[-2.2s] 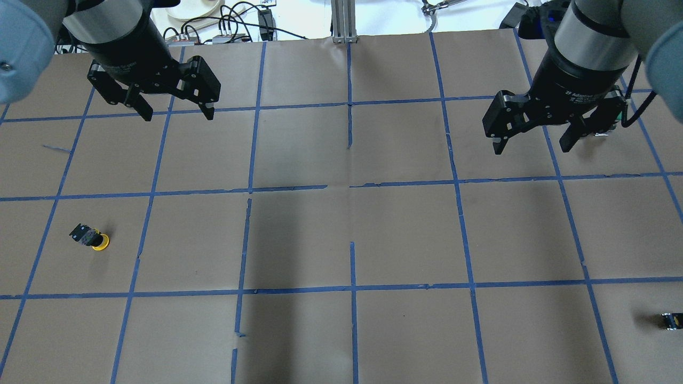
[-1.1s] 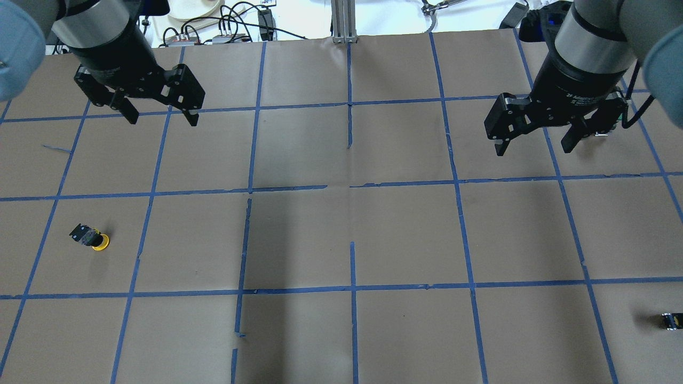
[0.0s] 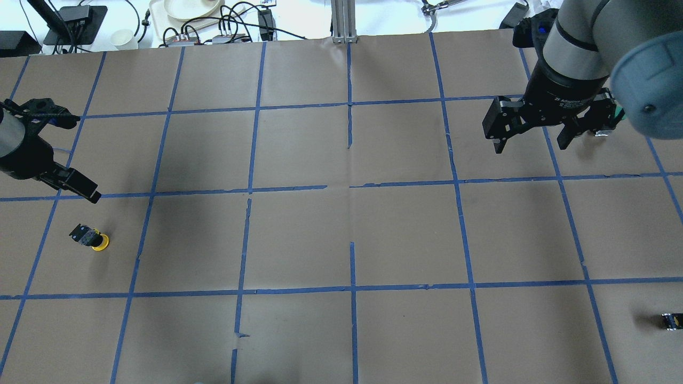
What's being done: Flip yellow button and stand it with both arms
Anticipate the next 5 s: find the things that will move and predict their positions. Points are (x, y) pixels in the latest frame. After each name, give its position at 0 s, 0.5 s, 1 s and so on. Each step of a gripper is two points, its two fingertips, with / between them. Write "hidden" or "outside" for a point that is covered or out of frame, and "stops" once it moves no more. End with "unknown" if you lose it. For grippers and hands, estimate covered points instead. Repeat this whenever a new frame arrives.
yellow push button: (90, 238) (90, 238) (90, 238) (90, 238) (90, 238) (97, 238) (134, 234) (209, 196) (283, 158) (354, 121) (368, 99)
robot's left gripper: (62, 186)/(95, 200) (66, 198)/(91, 216) (72, 216)/(94, 236) (74, 221)/(95, 239) (79, 231)/(92, 242) (85, 234)/(94, 240) (122, 235)/(130, 239) (208, 207)/(214, 206) (293, 173)/(299, 164) (342, 130)/(348, 115) (358, 106)/(363, 89)
robot's right gripper: (500, 148)/(559, 144) (506, 157)/(567, 154) (505, 151)/(568, 150) (496, 136)/(561, 135) (494, 138)/(559, 137) (491, 139)/(554, 139) (493, 139)/(557, 140) (492, 132)/(556, 141) (459, 108)/(514, 141) (433, 67)/(469, 120) (413, 39)/(435, 103)

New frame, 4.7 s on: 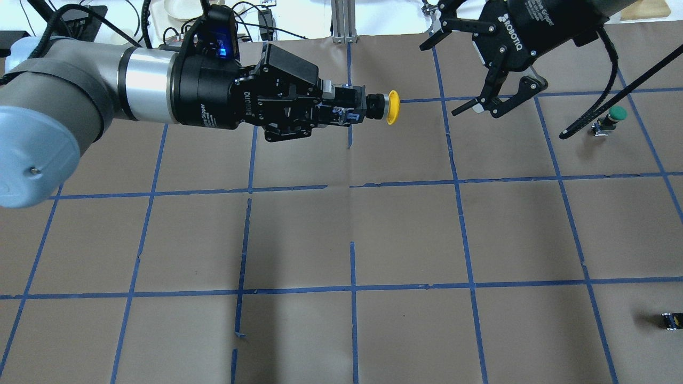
yellow push button: (365, 107) (371, 95) (372, 93) (372, 91) (372, 89) (372, 86) (373, 87) (376, 87) (434, 98) (537, 145) (578, 164)
robot's left gripper: (355, 113)/(360, 96) (359, 106)/(364, 89) (360, 104)/(364, 87) (360, 103)/(364, 85) (361, 101)/(365, 82) (361, 98)/(365, 79) (361, 96)/(365, 75) (349, 109)/(357, 59) (318, 139)/(341, 106) (261, 161)/(298, 148) (189, 144)/(238, 140)
robot's right gripper: (420, 47)/(447, 107) (410, 35)/(430, 100) (399, 49)/(417, 116) (387, 59)/(404, 128) (381, 66)/(398, 132) (379, 77)/(391, 125) (381, 85)/(389, 116) (386, 83)/(393, 113) (457, 89)/(469, 115) (539, 129)/(562, 140) (580, 148)/(602, 148)

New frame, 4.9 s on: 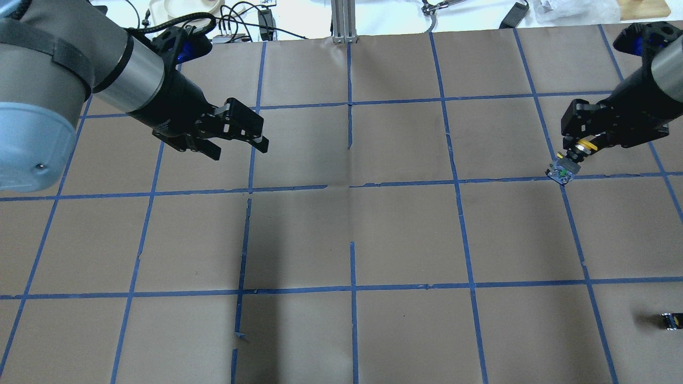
yellow push button: (571, 162) (600, 170) (626, 177) (643, 181) (643, 188) (634, 199) (632, 204) stops
robot's left gripper: (208, 151)/(253, 144) (161, 128)/(216, 129) (158, 134)/(213, 135) (153, 142)/(206, 146) (169, 151)/(220, 151) (166, 154)/(218, 150) (166, 156)/(218, 152) (165, 161)/(216, 158) (163, 158)/(216, 157) (160, 150)/(213, 149) (155, 140)/(209, 138)
robot's right gripper: (571, 145)/(593, 148) (608, 153)/(629, 150) (633, 161)/(653, 155) (642, 164)/(662, 158) (643, 177)/(662, 172) (633, 186)/(652, 181) (632, 190)/(651, 185) (632, 196)/(665, 189) (636, 197)/(682, 191) (641, 180)/outside (626, 141)/(680, 143)

